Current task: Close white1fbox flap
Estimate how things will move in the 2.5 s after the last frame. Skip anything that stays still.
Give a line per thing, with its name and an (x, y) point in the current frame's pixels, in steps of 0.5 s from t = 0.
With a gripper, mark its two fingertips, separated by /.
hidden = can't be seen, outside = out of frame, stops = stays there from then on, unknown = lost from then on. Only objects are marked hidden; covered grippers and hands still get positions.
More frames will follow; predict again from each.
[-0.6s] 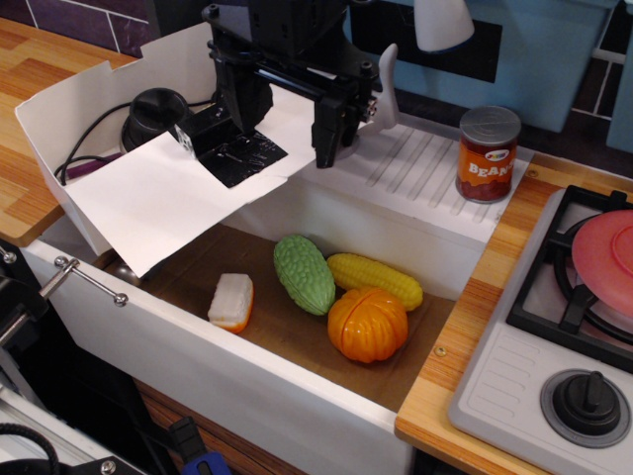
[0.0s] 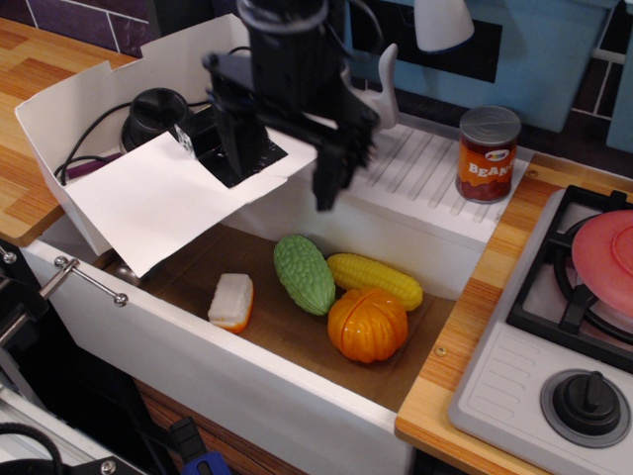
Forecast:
white cardboard box flap: (211, 164) (211, 164) (211, 164) (209, 159) (193, 128) (166, 85)
black robot gripper: (241, 176)/(324, 209) (259, 250)/(334, 290) (256, 269)/(318, 320) (240, 245)/(291, 303) (215, 174)/(261, 244) (154, 64)/(188, 135)

